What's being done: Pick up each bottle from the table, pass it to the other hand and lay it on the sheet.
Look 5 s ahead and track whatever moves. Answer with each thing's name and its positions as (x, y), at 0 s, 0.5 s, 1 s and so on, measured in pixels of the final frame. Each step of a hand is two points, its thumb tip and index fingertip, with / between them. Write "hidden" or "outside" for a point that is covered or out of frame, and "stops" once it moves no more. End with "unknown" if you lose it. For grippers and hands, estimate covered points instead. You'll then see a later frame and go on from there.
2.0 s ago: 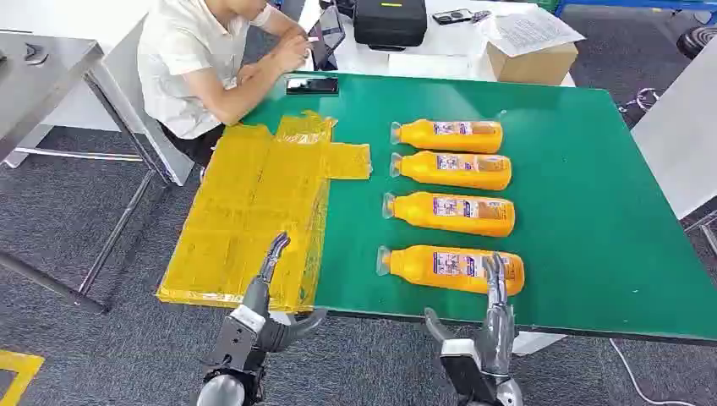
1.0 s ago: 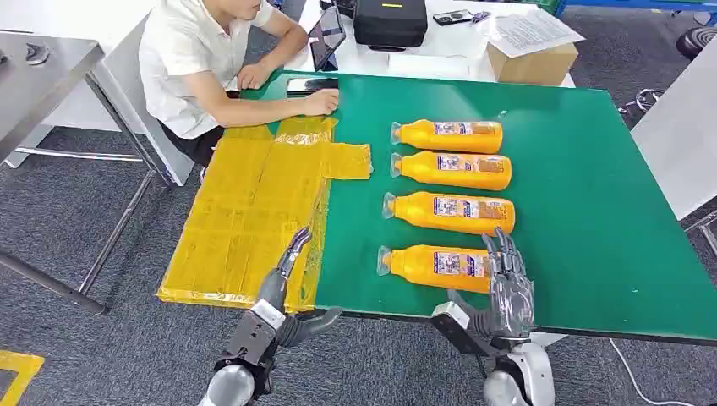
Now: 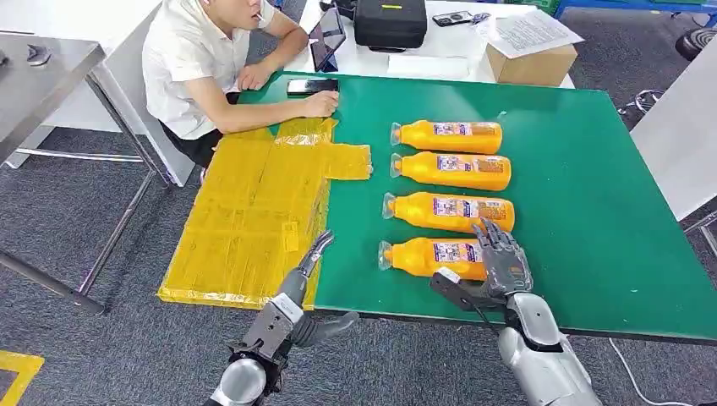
orange detergent bottle: (451, 259) (455, 261) (457, 267) (427, 268) (391, 266) (366, 266) (341, 267) (325, 267) (320, 259) (316, 267) (227, 236)
left robot hand: (357, 316)/(333, 233) (358, 319)/(333, 236) (358, 320)/(333, 237) (354, 316)/(325, 238) (352, 307)/(320, 234) (353, 298)/(321, 225) (355, 289)/(322, 217) (346, 273)/(313, 207) (338, 261)/(310, 219) (330, 260)/(300, 222) (270, 256)/(239, 203)
right robot hand: (462, 283)/(475, 227) (462, 286)/(477, 239) (465, 292)/(480, 248) (439, 301)/(451, 253) (406, 306)/(414, 254) (380, 306)/(388, 255) (355, 307)/(362, 257) (337, 308)/(346, 259) (327, 320)/(341, 243) (327, 329)/(346, 259) (495, 289)/(559, 233)

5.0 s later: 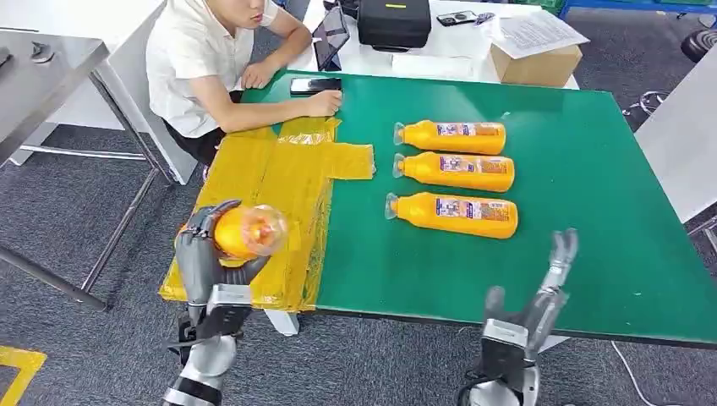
orange detergent bottle: (227, 236) (253, 242) (278, 244) (280, 245) (281, 246) (280, 242) (276, 208) (282, 120) stops
orange detergent bottle: (451, 213) (451, 213) (451, 213) (457, 226) (463, 247) (464, 251) (466, 251) (466, 251) (466, 250) (463, 245) (439, 241)
left robot hand: (270, 256)/(239, 203) (280, 273)/(290, 216) (298, 276)/(317, 214) (308, 278)/(319, 214) (325, 279)/(328, 211) (345, 276)/(330, 197) (343, 259)/(284, 174) (347, 267)/(292, 194) (359, 271)/(307, 195) (364, 269)/(313, 193) (366, 277)/(324, 206)
right robot hand: (495, 289)/(559, 233) (561, 288)/(621, 239) (477, 260)/(560, 230) (460, 260)/(544, 229) (451, 264)/(535, 230) (441, 273)/(516, 234) (427, 297)/(463, 241) (481, 298)/(496, 242) (487, 282)/(503, 223) (481, 272)/(491, 218) (457, 271)/(463, 220)
human hand (person's right) on the left: (334, 92)/(342, 98) (329, 92)/(337, 98) (333, 98)/(341, 103) (376, 194)/(385, 185) (393, 235)/(403, 223) (361, 227)/(379, 222) (258, 204)/(286, 209) (283, 112)/(302, 110) (323, 95)/(333, 101) (333, 90)/(341, 98) (333, 90)/(341, 98)

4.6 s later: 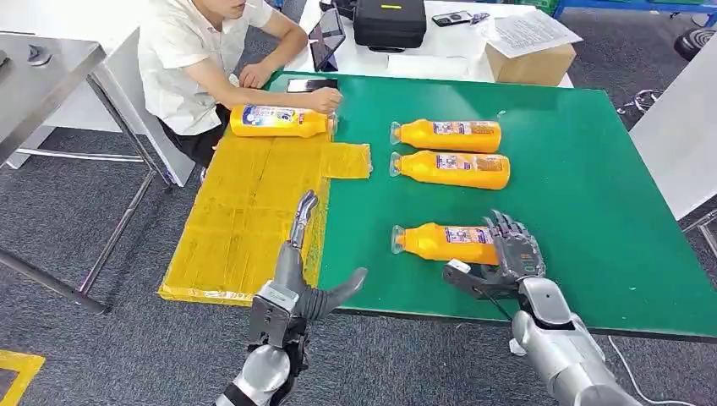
orange detergent bottle: (463, 244) (433, 240) (403, 236) (371, 233) (338, 239) (312, 251) (295, 240) (274, 227) (276, 235) (280, 244) (282, 246)
orange detergent bottle: (453, 169) (453, 169) (453, 169) (453, 169) (453, 169) (453, 169) (453, 169) (453, 169) (453, 169) (457, 195) (465, 237)
left robot hand: (365, 269)/(314, 193) (367, 280)/(327, 209) (368, 290)/(340, 225) (368, 293)/(344, 236) (359, 278)/(326, 226) (341, 256)/(301, 200) (318, 240)/(290, 207) (298, 235)/(273, 197) (294, 261)/(298, 208) (294, 273)/(309, 216) (299, 273)/(311, 211)
right robot hand: (479, 270)/(486, 219) (452, 271)/(457, 220) (424, 272)/(428, 222) (392, 274)/(395, 223) (357, 281)/(360, 228) (329, 295)/(336, 241) (317, 309)/(338, 233) (389, 280)/(463, 213) (506, 235)/(646, 207) (514, 230)/(650, 216) (474, 238)/(580, 214)
human hand (person's right) on the left: (334, 90)/(342, 98) (333, 91)/(341, 98) (331, 91)/(340, 98) (331, 91)/(340, 98) (333, 90)/(342, 98) (334, 90)/(343, 97) (335, 89)/(344, 98) (345, 84)/(353, 91) (380, 127)/(393, 124) (398, 188)/(417, 179) (400, 235)/(422, 225)

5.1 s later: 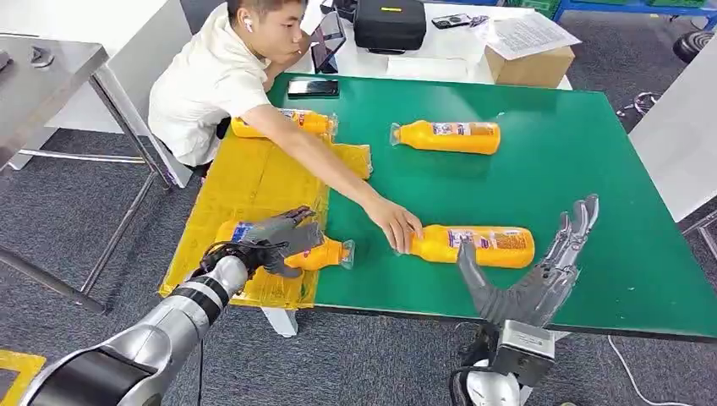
orange detergent bottle: (282, 247) (280, 225) (277, 204) (275, 163) (274, 154) stops
orange detergent bottle: (466, 246) (466, 251) (466, 257) (466, 258) (465, 255) (463, 251) (459, 242) (450, 235) (417, 228) (380, 236) (350, 254)
left robot hand: (300, 273)/(311, 210) (328, 267)/(315, 197) (356, 262)/(319, 184) (353, 256)/(303, 186) (368, 266)/(320, 193) (389, 280)/(345, 201) (391, 284)/(350, 203) (377, 275)/(334, 205) (356, 283)/(320, 229) (350, 289)/(318, 237) (350, 282)/(318, 226)
right robot hand: (466, 240)/(566, 214) (447, 261)/(521, 221) (428, 282)/(476, 228) (464, 290)/(496, 236) (475, 285)/(502, 231) (476, 276)/(501, 222) (478, 274)/(494, 226) (466, 274)/(480, 232) (424, 273)/(447, 232) (387, 282)/(411, 237) (363, 298)/(379, 249)
human hand (person's right) on the left: (400, 244)/(422, 234) (329, 224)/(360, 218) (258, 204)/(297, 202) (247, 156)/(285, 152) (288, 121)/(313, 122) (339, 91)/(348, 99) (340, 92)/(349, 100) (339, 94)/(348, 102) (340, 92)/(349, 99) (345, 90)/(354, 97) (352, 91)/(361, 95)

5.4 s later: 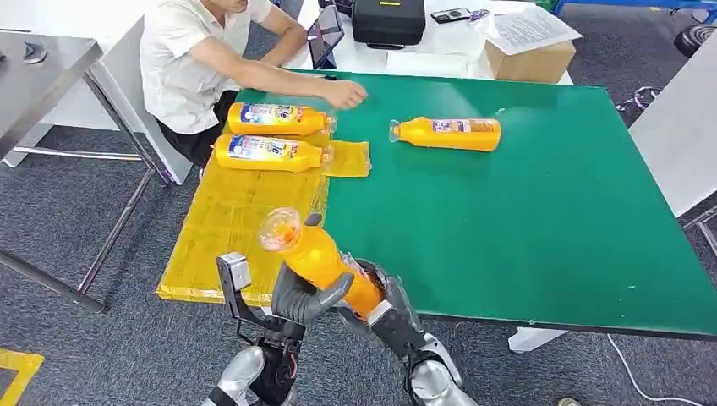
orange detergent bottle: (326, 268) (294, 249) (261, 230) (229, 211) (256, 224) (284, 236) (289, 243) (289, 249) (289, 248) (289, 248) (277, 217)
orange detergent bottle: (448, 136) (449, 155) (450, 175) (451, 194) (454, 218) (456, 242) stops
left robot hand: (350, 276)/(318, 216) (323, 255)/(282, 205) (296, 235)/(246, 194) (269, 214)/(211, 183) (285, 239)/(261, 199) (301, 264)/(310, 214) (310, 273)/(324, 217) (317, 278)/(329, 215) (326, 266)/(304, 194) (291, 229)/(211, 160) (326, 258)/(262, 185)
right robot hand: (343, 311)/(354, 259) (355, 301)/(384, 247) (367, 291)/(414, 234) (379, 282)/(444, 222) (417, 266)/(495, 220) (455, 250)/(547, 218) (446, 251)/(534, 217) (426, 257)/(506, 215) (433, 265)/(500, 220) (450, 280)/(487, 225) (478, 282)/(509, 227)
human hand (person's right) on the left: (357, 92)/(367, 94) (368, 129)/(381, 128) (378, 165)/(394, 162) (389, 202)/(408, 195) (382, 188)/(403, 185) (374, 174)/(398, 175) (351, 136)/(368, 141) (323, 92)/(332, 101) (297, 86)/(305, 96) (234, 77)/(241, 89) (230, 116)/(238, 131)

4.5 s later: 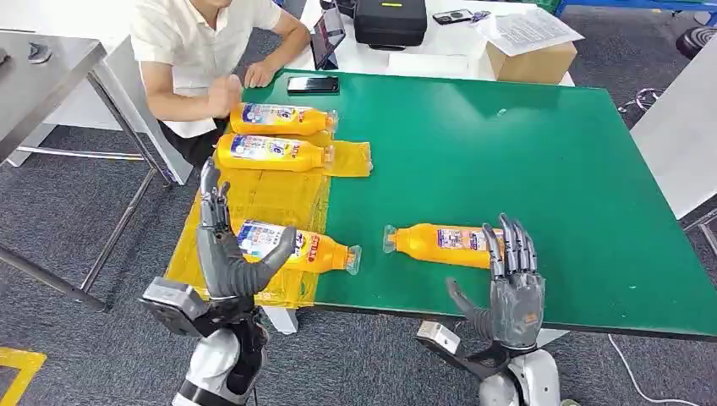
orange detergent bottle: (274, 154) (274, 154) (274, 154) (276, 150) (277, 147) (277, 144) (276, 141) stops
orange detergent bottle: (289, 248) (277, 217) (264, 186) (267, 180) (269, 174) (270, 170) stops
orange detergent bottle: (456, 247) (456, 247) (456, 247) (456, 244) (456, 241) (454, 235) (451, 227) (413, 223) (344, 236) (315, 247) (305, 248)
left robot hand: (291, 229)/(211, 160) (326, 258)/(262, 185) (361, 287)/(313, 210) (368, 289)/(321, 208) (376, 290)/(329, 207) (376, 288)/(330, 207) (372, 285)/(326, 207) (371, 292)/(337, 221) (367, 283)/(331, 224) (351, 268)/(316, 221) (337, 265)/(314, 224)
right robot hand: (450, 280)/(487, 225) (478, 282)/(509, 227) (505, 283)/(531, 228) (495, 277)/(515, 222) (484, 271)/(498, 216) (473, 271)/(487, 220) (462, 274)/(478, 231) (416, 274)/(441, 238) (356, 292)/(375, 242) (334, 306)/(344, 243) (327, 311)/(332, 237)
human hand (person's right) on the left: (234, 77)/(241, 89) (230, 116)/(238, 131) (225, 155)/(235, 174) (249, 151)/(257, 173) (272, 147)/(278, 172) (281, 115)/(288, 136) (280, 64)/(289, 76) (285, 48)/(295, 52) stops

